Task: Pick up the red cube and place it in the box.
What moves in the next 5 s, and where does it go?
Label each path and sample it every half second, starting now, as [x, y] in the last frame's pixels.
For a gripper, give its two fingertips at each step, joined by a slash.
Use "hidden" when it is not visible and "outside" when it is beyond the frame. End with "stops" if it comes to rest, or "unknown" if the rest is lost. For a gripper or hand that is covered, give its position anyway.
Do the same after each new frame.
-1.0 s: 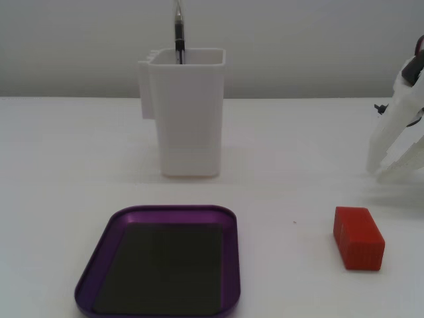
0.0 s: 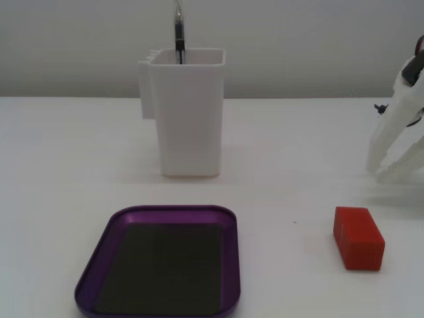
red block: [359, 238] [359, 238] [359, 238] [357, 238] [355, 238] [355, 238] [366, 240] [328, 169] [236, 158] [161, 169] [196, 194]
white robot gripper: [371, 173]/[378, 180] [362, 165]/[370, 171] [338, 113]/[361, 138] [316, 159]/[372, 182] [293, 205]/[382, 226] [297, 226]/[383, 244] [333, 238]/[387, 245] [291, 168]/[353, 168] [203, 153]/[262, 159] [135, 162]/[186, 174] [173, 189]/[218, 200]

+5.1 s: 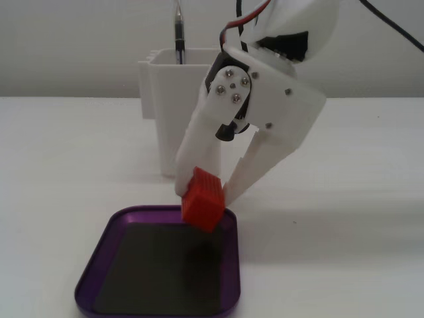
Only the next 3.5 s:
red block: [203, 199] [207, 209] [209, 218] [199, 227] [189, 236] [183, 241] stops
white robot gripper: [180, 195]/[224, 205] [182, 204]/[229, 213] [192, 200]/[241, 211] [230, 144]/[285, 167] [269, 88]/[329, 123] [305, 78]/[364, 117] [337, 134]/[383, 167] [384, 176]/[394, 185]

